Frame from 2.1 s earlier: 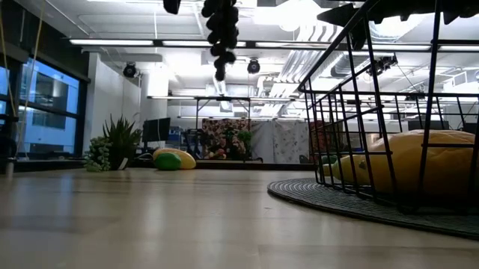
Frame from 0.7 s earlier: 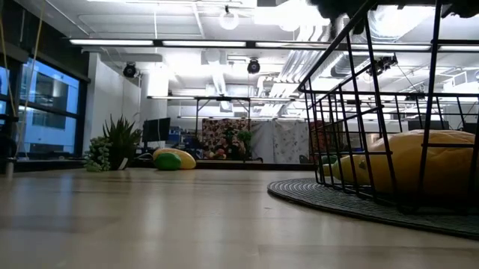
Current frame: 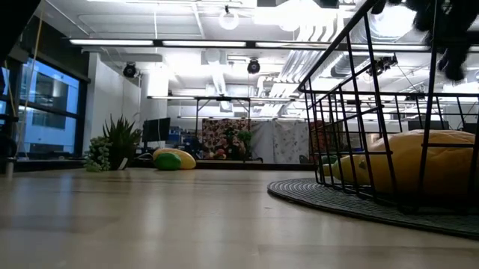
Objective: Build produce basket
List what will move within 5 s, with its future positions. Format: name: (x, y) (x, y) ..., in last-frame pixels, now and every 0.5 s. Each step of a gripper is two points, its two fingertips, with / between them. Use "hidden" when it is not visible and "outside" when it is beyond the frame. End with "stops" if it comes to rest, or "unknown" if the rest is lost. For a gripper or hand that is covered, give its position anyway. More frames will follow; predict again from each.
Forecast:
dark grape bunch: (445, 26) (423, 56) (433, 55) (443, 58) (449, 80) (454, 99) (448, 111) (439, 117) stops
robot's left gripper: outside outside outside outside outside (460, 46)/(461, 46) (444, 63)/(445, 62) (421, 69)/(437, 55) outside outside outside

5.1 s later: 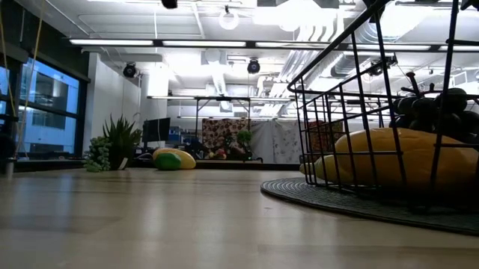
robot's right gripper: outside outside outside outside/(335, 3) (347, 96)/(361, 103) (342, 145)/(357, 150) (334, 152)/(347, 159) (336, 159)/(344, 164) (343, 161)/(349, 165) (347, 163)/(347, 164) (343, 147)/(343, 147)

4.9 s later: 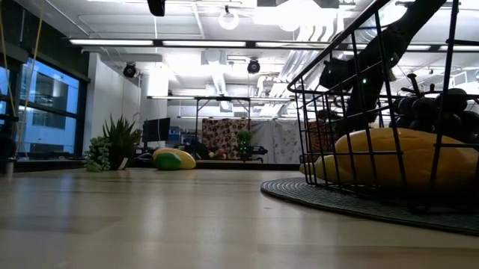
brown sweet potato: hidden hidden hidden hidden hidden hidden hidden (342, 99) (322, 64) (290, 6) (289, 2)
robot's right gripper: (342, 155)/(342, 155) (344, 140)/(346, 141) (340, 153)/(354, 157) (339, 157)/(350, 160) (341, 161)/(352, 164) (348, 167)/(349, 167) (349, 163)/(349, 163) (338, 114)/(338, 114) (311, 16)/(311, 16) outside outside

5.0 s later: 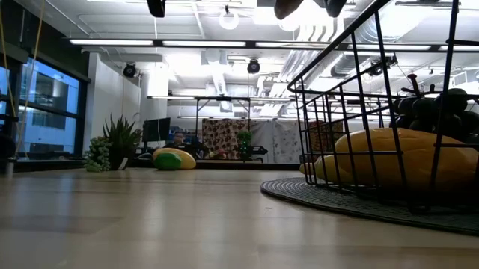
brown sweet potato: (289, 2) (297, 8) (391, 16) hidden (454, 86) hidden hidden hidden hidden hidden hidden
robot's right gripper: outside outside outside (464, 40)/(464, 40) (416, 80)/(416, 80) (407, 106)/(407, 106) (405, 106)/(408, 106) (391, 96)/(416, 101) (399, 18)/(407, 41) (338, 68)/(338, 85) (290, 18)/(286, 31)

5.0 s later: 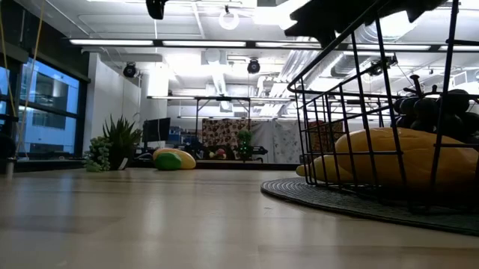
robot's left gripper: outside outside outside outside outside outside outside outside outside (113, 66)/(131, 38) outside
robot's right gripper: (290, 18)/(286, 31) (285, 4)/(284, 18) (285, 4)/(284, 18) (285, 2)/(284, 19) (292, 27)/(292, 28) (289, 29)/(289, 29) (297, 18)/(297, 18) (298, 22)/(298, 22) (298, 22)/(298, 22) (298, 27)/(298, 27) (299, 29)/(299, 29)

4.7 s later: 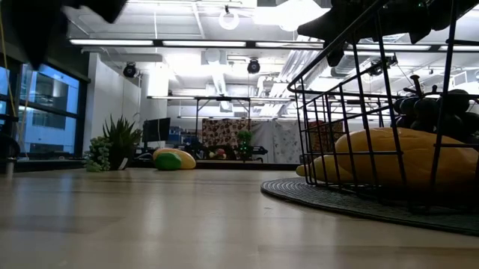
green cucumber: hidden hidden hidden hidden hidden hidden hidden hidden (121, 6) (168, 4) (215, 3)
robot's left gripper: (48, 76)/(61, 56) outside outside outside outside outside outside outside (85, 40)/outside outside (211, 15)/outside
robot's right gripper: (299, 29)/(299, 29) (299, 30)/(299, 30) (299, 31)/(299, 31) (299, 32)/(299, 32) (299, 33)/(299, 33) (300, 35)/(300, 35) (300, 35)/(300, 35) (300, 35)/(300, 35) (300, 36)/(300, 36) (297, 20)/(297, 20) (297, 7)/(297, 7)

